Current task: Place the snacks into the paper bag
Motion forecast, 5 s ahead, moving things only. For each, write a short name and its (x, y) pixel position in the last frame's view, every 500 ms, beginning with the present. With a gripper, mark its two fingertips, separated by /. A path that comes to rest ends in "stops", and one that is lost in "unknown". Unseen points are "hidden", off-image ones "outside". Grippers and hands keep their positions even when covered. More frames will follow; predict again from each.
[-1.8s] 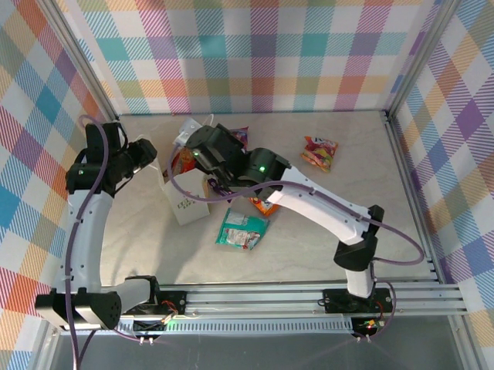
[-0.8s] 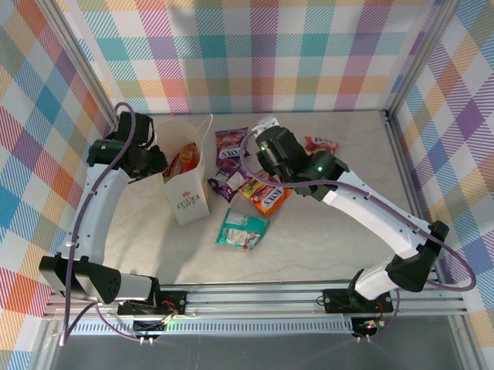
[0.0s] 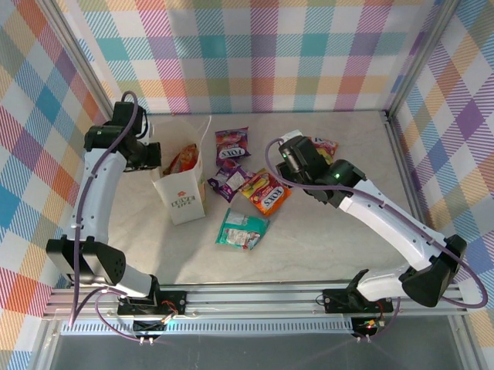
robot's left gripper: (151, 164)/(151, 164) (155, 156)/(157, 156) (143, 154)/(155, 153) (140, 160)/(156, 157) (141, 162)/(156, 158) (136, 163)/(153, 160) (135, 163)/(151, 160) (133, 163)/(150, 160) (133, 165)/(149, 162) stops
robot's right gripper: (285, 167)/(302, 160) (281, 174)/(298, 167) (272, 202)/(292, 195) (267, 219)/(289, 215) (259, 227)/(281, 227) (254, 231)/(277, 234) (247, 236)/(270, 239) (238, 234)/(261, 237) (240, 232)/(260, 237) (240, 231)/(252, 233) (249, 229)/(257, 230)

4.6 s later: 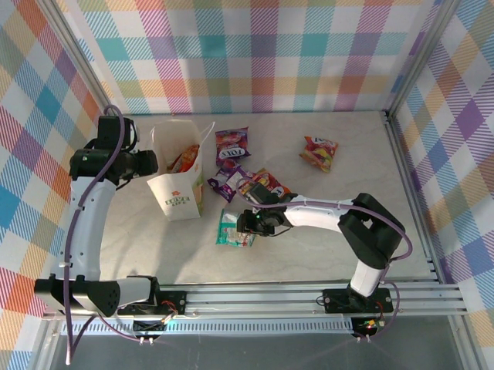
teal snack packet: (239, 229) (246, 229) (253, 226) (255, 216) (262, 195) (262, 174) (253, 152) (225, 135) (195, 132) (179, 133) (170, 133)
robot's left gripper: (133, 167)/(150, 164) (133, 168)/(150, 165) (135, 168)/(151, 164) (135, 155)/(151, 150) (140, 142)/(149, 138) (136, 143)/(138, 143) (134, 146)/(135, 146) (134, 149)/(134, 148) stops
robot's right gripper: (240, 230)/(251, 232) (250, 229)/(257, 229) (258, 226)/(262, 226) (260, 217)/(264, 216) (269, 198)/(273, 197) (273, 182)/(277, 181) (269, 153)/(274, 151) (237, 137)/(241, 135) (206, 133)/(211, 131) (190, 132)/(194, 129) (179, 135)/(184, 133)

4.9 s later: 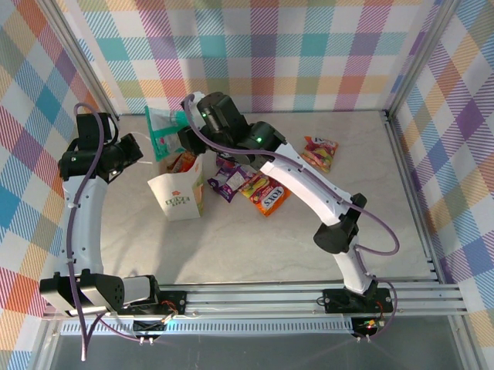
teal snack packet: (171, 133) (168, 135) (169, 137) (173, 146) (178, 156) (182, 165) stops
robot's right gripper: (181, 135)/(186, 133) (176, 138)/(181, 136) (176, 141)/(181, 139) (177, 146)/(182, 144) (176, 153)/(185, 150) (175, 152)/(188, 148) (199, 151)/(213, 146) (230, 154)/(246, 148) (265, 167)/(283, 163) (283, 174)/(302, 175) (277, 184)/(297, 185)

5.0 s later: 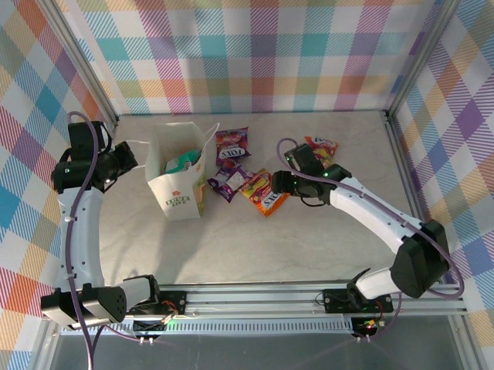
orange Fox's candy packet: (266, 192) (266, 192) (266, 192) (266, 192) (265, 192) (264, 191) (266, 188) (269, 183) (270, 172) (266, 152) (252, 124)
robot's right gripper: (277, 184)/(297, 186) (272, 186)/(295, 191) (268, 191)/(291, 198) (265, 196)/(286, 205) (261, 195)/(281, 205) (259, 194)/(277, 204) (260, 193)/(268, 197) (269, 192)/(274, 194) (273, 178)/(277, 179) (269, 157)/(273, 157) (260, 135)/(265, 134)

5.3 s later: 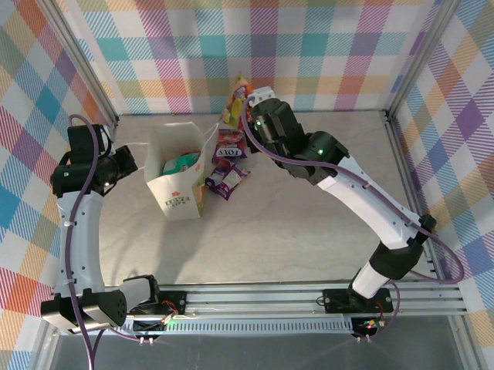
orange Fox's candy packet: (242, 106) (208, 95) (178, 99) (172, 108) (170, 116) (175, 128) (177, 147) (171, 160) stops
robot's right gripper: (251, 124)/(257, 122) (217, 113)/(223, 110) (191, 117)/(197, 114) (180, 126)/(185, 123) (181, 128)/(186, 125) (184, 133)/(189, 129) (180, 139)/(195, 129) (191, 138)/(206, 128) (239, 149)/(258, 139) (275, 165)/(295, 160) (284, 175)/(304, 173)

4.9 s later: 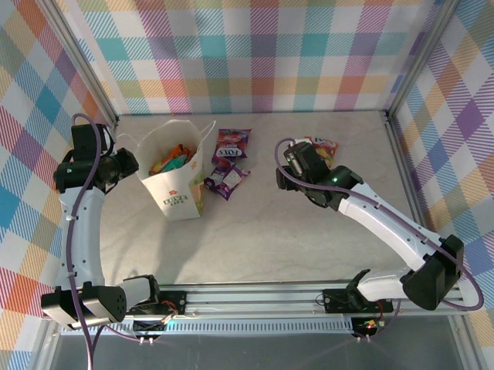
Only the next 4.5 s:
robot's right gripper: (283, 173)/(303, 171) (285, 176)/(307, 176) (289, 181)/(311, 182) (300, 178)/(326, 182) (310, 165)/(335, 172) (314, 152)/(338, 161) (311, 151)/(332, 162) (315, 151)/(335, 162) (315, 155)/(335, 167) (315, 155)/(332, 166)

